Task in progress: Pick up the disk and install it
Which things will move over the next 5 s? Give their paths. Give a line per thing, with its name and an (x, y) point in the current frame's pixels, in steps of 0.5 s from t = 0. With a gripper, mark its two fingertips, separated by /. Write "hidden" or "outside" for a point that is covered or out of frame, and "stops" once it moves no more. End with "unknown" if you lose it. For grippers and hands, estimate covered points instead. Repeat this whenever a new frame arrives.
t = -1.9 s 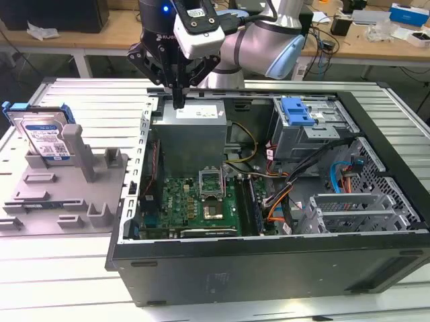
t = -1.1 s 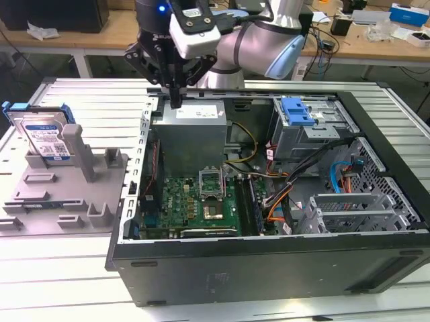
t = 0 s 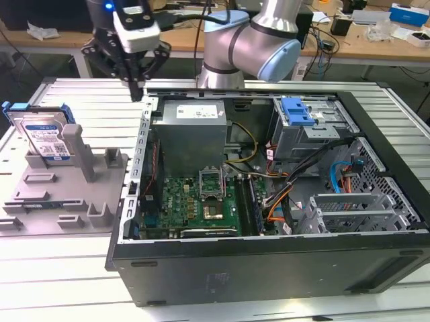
gripper: (138, 98)/(138, 97) (118, 96)/(118, 96) (104, 95)/(103, 95) (90, 94)/(90, 94) (77, 93)/(76, 93) (64, 92)/(63, 92) (58, 92)/(58, 92) stops

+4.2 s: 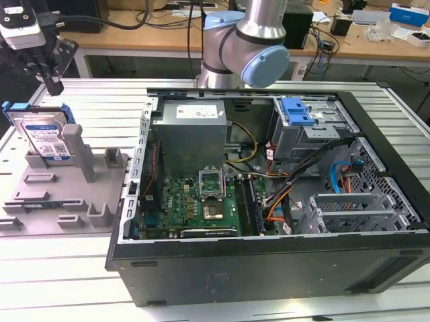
gripper: (57, 92)/(56, 92) (56, 92)/(56, 92) (56, 92)/(55, 92) (55, 92)/(55, 92) (55, 92)/(54, 92) (54, 92)/(54, 92) (54, 92)/(53, 92) (53, 92)/(53, 93) (53, 93)/(52, 93) (52, 93)/(52, 93) (56, 91)/(47, 95)

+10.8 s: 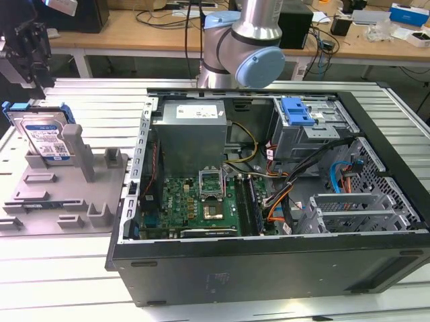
gripper: (47, 87)/(39, 98) (40, 88)/(31, 99) (31, 90)/(22, 101) (27, 94)/(18, 105) (27, 94)/(18, 105) (28, 96)/(19, 107) (28, 99)/(19, 111) (27, 101)/(18, 112) (28, 102)/(19, 114) stops

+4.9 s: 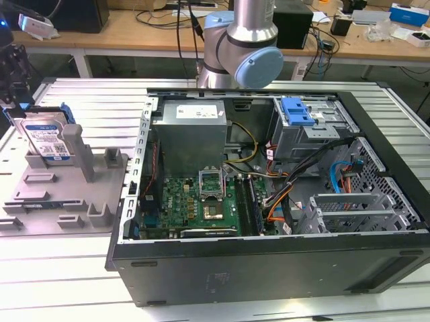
gripper: (29, 105)/(20, 116) (30, 106)/(21, 118) (30, 108)/(22, 119) (31, 110)/(23, 121) (32, 111)/(24, 123) (33, 112)/(24, 124) (33, 113)/(25, 125) (34, 115)/(26, 126) stops

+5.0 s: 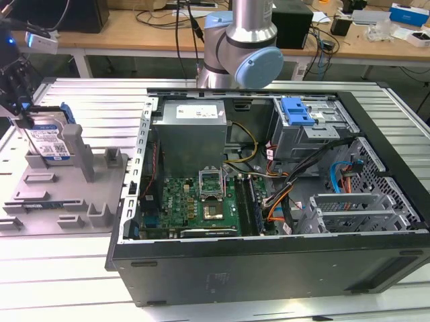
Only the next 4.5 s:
hard disk in blue caddy: (44, 134) (44, 134) (44, 134) (44, 133) (44, 132) (41, 125) (39, 119) (35, 110) (31, 99) (26, 86)
gripper: (33, 117)/(27, 126) (33, 118)/(27, 127) (33, 118)/(28, 127) (33, 118)/(28, 127) (31, 115)/(26, 124) (28, 109)/(22, 117) (24, 101)/(17, 109) (18, 91)/(12, 99) (12, 78)/(5, 86) (5, 64)/outside

